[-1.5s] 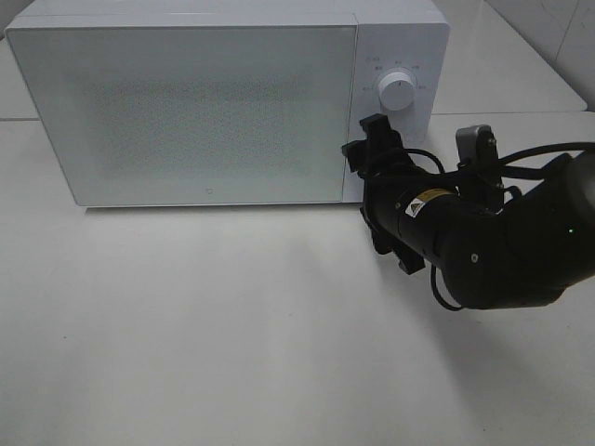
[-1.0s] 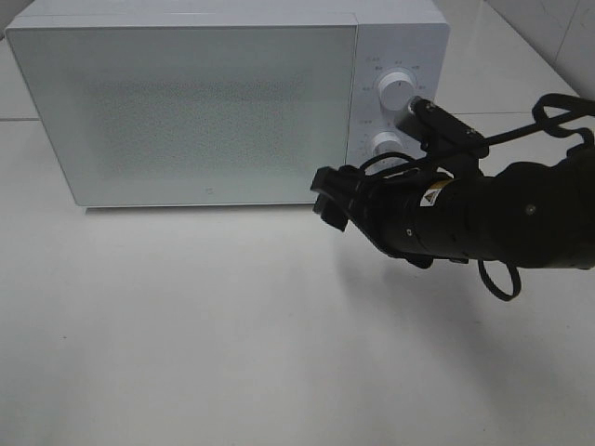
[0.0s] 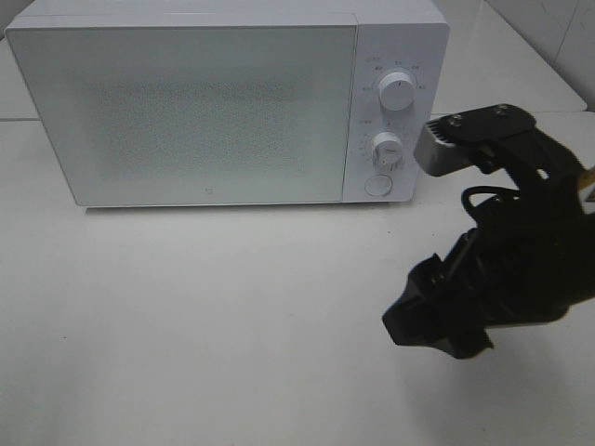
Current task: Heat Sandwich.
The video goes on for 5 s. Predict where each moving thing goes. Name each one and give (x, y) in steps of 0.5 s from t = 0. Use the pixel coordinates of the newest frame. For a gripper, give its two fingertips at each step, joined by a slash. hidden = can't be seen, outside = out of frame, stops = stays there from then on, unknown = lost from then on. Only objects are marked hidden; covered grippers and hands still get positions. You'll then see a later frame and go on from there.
black gripper: (390, 327)/(418, 279) outside outside outside outside outside outside outside outside (553, 136)/(558, 118) (538, 189)/(538, 160)

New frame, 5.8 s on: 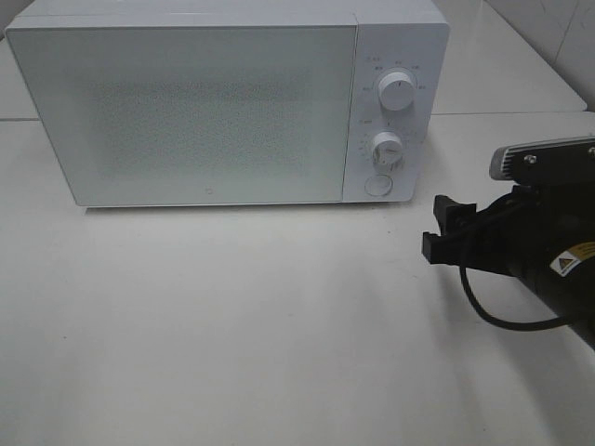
black gripper: (428, 245)/(441, 203) (377, 251)/(394, 209) (383, 235)/(402, 203) (404, 200)/(424, 197) (425, 198)/(439, 215) (428, 216)/(435, 229) (413, 215)/(419, 228) (393, 199)/(398, 210) (382, 188)/(385, 197) (376, 186)/(380, 195) (375, 185)/(378, 193)

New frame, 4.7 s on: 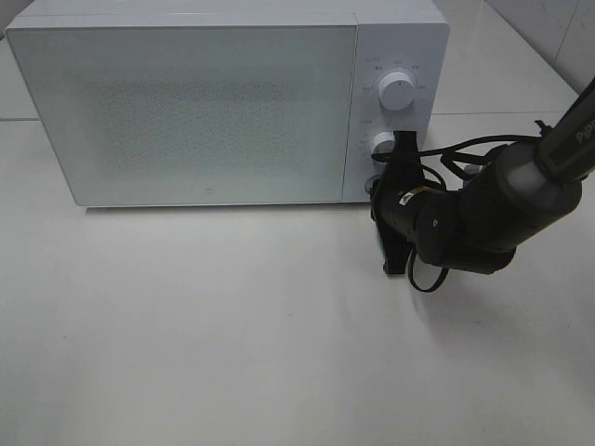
white microwave door: (195, 115) (195, 115) (195, 115) (173, 165) (123, 204) (102, 217) stops
black gripper: (375, 187)/(378, 195) (375, 183)/(378, 191) (374, 182)/(377, 190) (373, 181)/(377, 190) (373, 181)/(377, 190) (376, 182)/(379, 190) (383, 183)/(387, 191) (382, 193)/(388, 200) (374, 227)/(380, 227) (368, 268)/(375, 260) (392, 292)/(391, 281)

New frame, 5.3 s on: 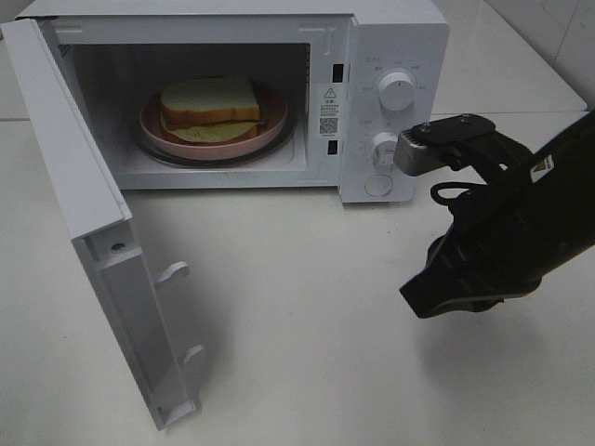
black gripper: (409, 305)/(403, 291) (430, 287)/(425, 278) (441, 306)/(436, 298) (448, 310)/(444, 303) (407, 265)/(404, 258) (325, 227)/(324, 220) (283, 214)/(281, 207) (252, 195)/(252, 183) (232, 176)/(232, 159) (225, 166)/(225, 149) (225, 160)/(225, 147)

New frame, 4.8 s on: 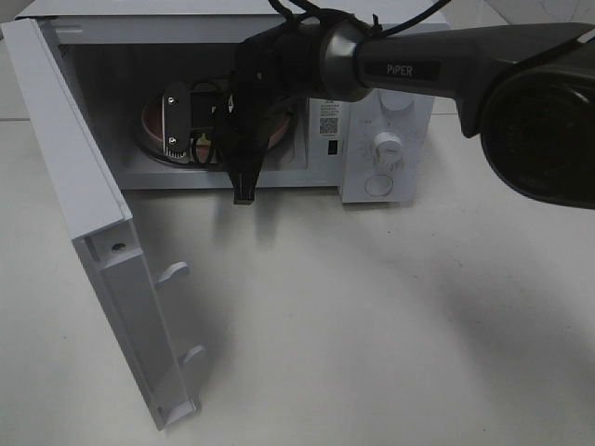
pink plate: (217, 123) (228, 123) (230, 125) (227, 128) (223, 131) (240, 142) (263, 156) (286, 169) (343, 182) (410, 193) (487, 196)
sandwich: (215, 111) (227, 111) (230, 113) (226, 116) (221, 119) (238, 129) (261, 142) (284, 155) (340, 167) (407, 176) (485, 180)
black gripper: (224, 161)/(224, 146) (226, 159)/(226, 149) (226, 163)/(226, 153) (230, 170)/(230, 159) (233, 176)/(233, 164) (265, 188)/(265, 176) (304, 203)/(304, 190) (343, 217)/(343, 204) (409, 232)/(409, 218) (479, 245)/(479, 230) (542, 248)/(542, 233)

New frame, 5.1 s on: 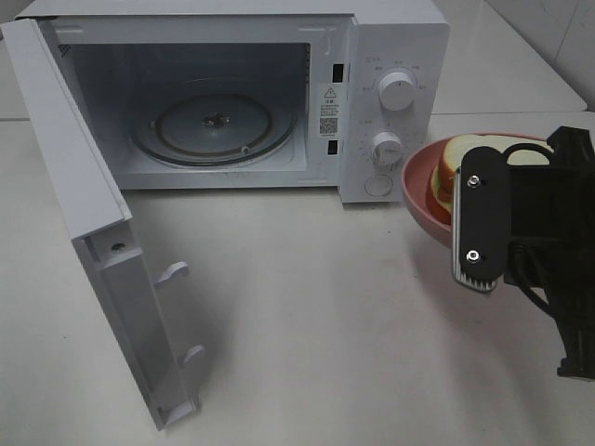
pink plate: (502, 197) (549, 215) (586, 233) (592, 241) (591, 268) (591, 278) (591, 283) (590, 283) (587, 280) stops
sandwich: (500, 180) hidden hidden hidden hidden hidden (593, 271) (592, 270) (591, 267) stops
black gripper: (554, 249)/(554, 234) (577, 266)/(577, 251) (591, 286)/(591, 271) (584, 284)/(590, 271) (564, 293)/(575, 282) (553, 297)/(565, 286) (545, 299)/(558, 288) (534, 294)/(554, 280) (513, 279)/(539, 261) (507, 255)/(518, 233) (537, 228)/(533, 210)

